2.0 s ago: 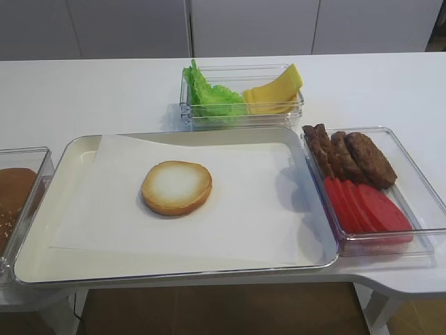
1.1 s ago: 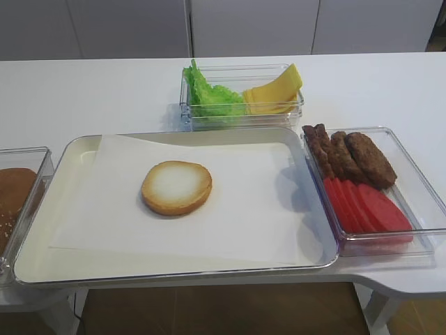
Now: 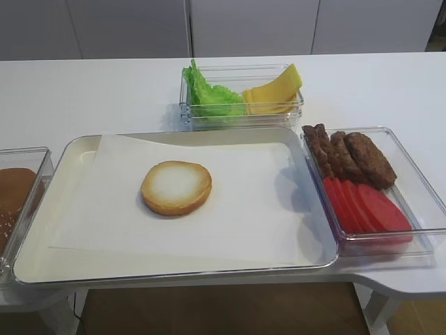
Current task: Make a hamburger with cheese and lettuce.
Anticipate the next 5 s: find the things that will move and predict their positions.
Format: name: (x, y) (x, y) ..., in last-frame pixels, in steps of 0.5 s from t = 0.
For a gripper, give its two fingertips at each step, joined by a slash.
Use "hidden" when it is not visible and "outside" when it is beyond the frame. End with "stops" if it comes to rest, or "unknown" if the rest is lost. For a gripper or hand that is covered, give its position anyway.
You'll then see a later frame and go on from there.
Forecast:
robot's right gripper: outside outside outside outside/(391, 3) (265, 26)/(281, 31) (204, 47)/(224, 52) (191, 54)/(210, 59) (189, 65)/(207, 70) (194, 69)/(202, 71) (197, 73)/(197, 73) (196, 67)/(196, 67)

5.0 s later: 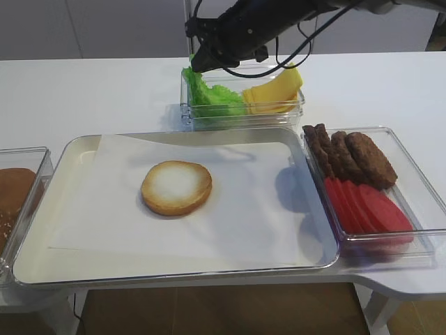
green lettuce leaf: (197, 83) (199, 68) (215, 33) (242, 70) (239, 141) (213, 154) (209, 152) (224, 144) (221, 158) (212, 165) (205, 171)
robot's right gripper: (196, 65)/(196, 66) (197, 36)/(198, 36) outside (242, 17)/(243, 17) (239, 100)/(239, 100) (208, 118)/(209, 118) (213, 120)/(213, 120) (218, 109)/(218, 109) (217, 124)/(217, 124) (197, 125)/(197, 125) (189, 133)/(189, 133)

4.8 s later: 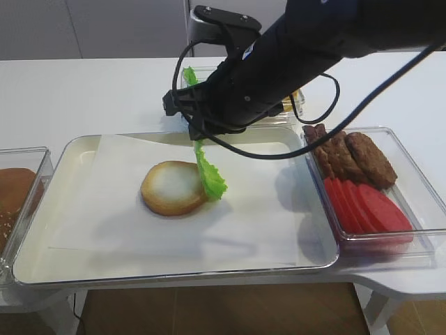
green lettuce leaf: (208, 170) (199, 175) (194, 176) (188, 178) (182, 181) stops
robot's right gripper: (193, 133)/(193, 133) (172, 146)/(173, 146) (163, 152)/(164, 152) (162, 147)/(163, 147) (157, 148)/(168, 148) (147, 148)/(177, 149) (246, 122)/(274, 122) (398, 79)/(429, 83) outside outside outside

